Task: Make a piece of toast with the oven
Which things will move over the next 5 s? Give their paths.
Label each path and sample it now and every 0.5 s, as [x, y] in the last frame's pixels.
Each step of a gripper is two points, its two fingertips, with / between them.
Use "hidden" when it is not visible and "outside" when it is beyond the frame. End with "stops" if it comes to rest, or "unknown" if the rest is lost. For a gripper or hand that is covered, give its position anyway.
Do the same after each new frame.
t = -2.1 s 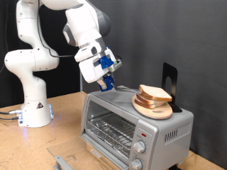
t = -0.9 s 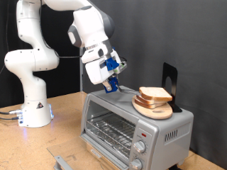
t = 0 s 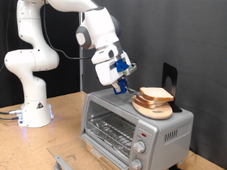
slice of bread: [157, 94] [157, 94] [156, 92] [153, 85] [144, 77] [134, 77] [113, 78] [97, 80] [88, 89] [80, 108] [78, 129]
metal spatula with blue grip block: [126, 88] [129, 89] [131, 88] [128, 83] [120, 76] [109, 77] [88, 81] [71, 84] [61, 94] [53, 112] [52, 131]
gripper: [121, 90]/[125, 87] [124, 92]/[128, 89] [126, 92]/[130, 88] [124, 86]/[127, 82] [114, 79]/[116, 75] [106, 81]/[108, 77] [84, 84]/[85, 79] [63, 88]/[64, 83] [58, 95]/[58, 90] [47, 119]/[48, 113] [47, 135]/[48, 128]

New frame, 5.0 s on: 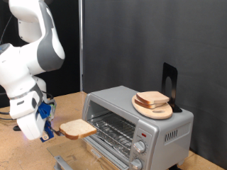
slice of bread: [78, 129] [86, 132] [93, 131] [98, 128] [104, 125] [109, 123] [112, 123] [112, 124] [109, 127] stops
metal spatula with blue grip block: [52, 131] [62, 134] [69, 130] [75, 126] [82, 122] [88, 120] [91, 119] [91, 120] [87, 123] [82, 125] [82, 125]
gripper: [47, 135]/[48, 128] [57, 138]/[58, 132] [68, 134]/[67, 129] [74, 128]/[74, 123] [79, 125]/[78, 121] [86, 122]/[85, 118] [91, 121]/[89, 118] [90, 123]/[88, 120] [85, 126]/[84, 122] [80, 128]/[79, 124] [79, 128]/[78, 124]

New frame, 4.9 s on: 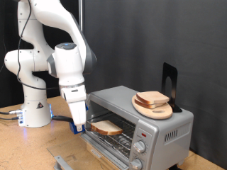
slice of bread: [106, 127] [111, 126] [116, 123] [115, 124] stops
metal spatula with blue grip block: [81, 126] [87, 123] [93, 119] [90, 121] [80, 124] [70, 127] [63, 127] [61, 122] [59, 106] [62, 101] [79, 88]
gripper: [79, 129]/[77, 125] [85, 126]/[83, 122] [92, 122]/[90, 118] [89, 123]/[87, 119] [78, 128]/[76, 123] [68, 130]/[67, 125] [60, 130]/[60, 124] [59, 127]/[59, 121] [57, 110]/[57, 104] [61, 105]/[61, 99] [79, 88]/[78, 82]

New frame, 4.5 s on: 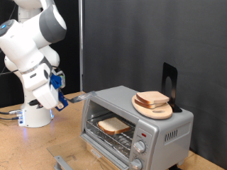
metal spatula with blue grip block: [62, 101] [79, 88] [96, 75] [110, 68] [120, 67] [121, 76] [121, 84] [119, 89] [117, 90] stops
gripper: [61, 105]/[61, 99] [79, 88]/[78, 82] [94, 78]/[93, 73] [110, 69]/[109, 65] [118, 69]/[117, 65] [119, 79]/[118, 76] [119, 87]/[118, 84] [119, 92]/[118, 86] [118, 93]/[118, 86] [119, 90]/[118, 82] [115, 80]/[114, 72]

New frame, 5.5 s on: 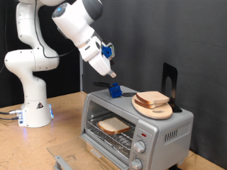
gripper: [114, 75]/[113, 66] [102, 68]/[98, 58] [101, 68]/[98, 57] [92, 62]/[95, 49] [83, 68]/[88, 51] [78, 68]/[85, 51] [68, 75]/[75, 57] [56, 98]/[66, 80] [52, 106]/[62, 88] [43, 100]/[49, 80] [33, 126]/[40, 106]

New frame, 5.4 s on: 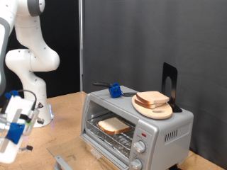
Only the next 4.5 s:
glass oven door with handle: [84, 161] [84, 161] [84, 161] [84, 160] [84, 159] [86, 151] [88, 146] [94, 140] [101, 134] [107, 129]
gripper: [33, 145]/[41, 126] [36, 155]/[44, 137] [43, 155]/[51, 138] [55, 152]/[62, 136] [58, 143]/[64, 127] [57, 131]/[62, 114] [60, 127]/[65, 109] [68, 118]/[72, 101] [77, 107]/[80, 90] [89, 101]/[91, 84]

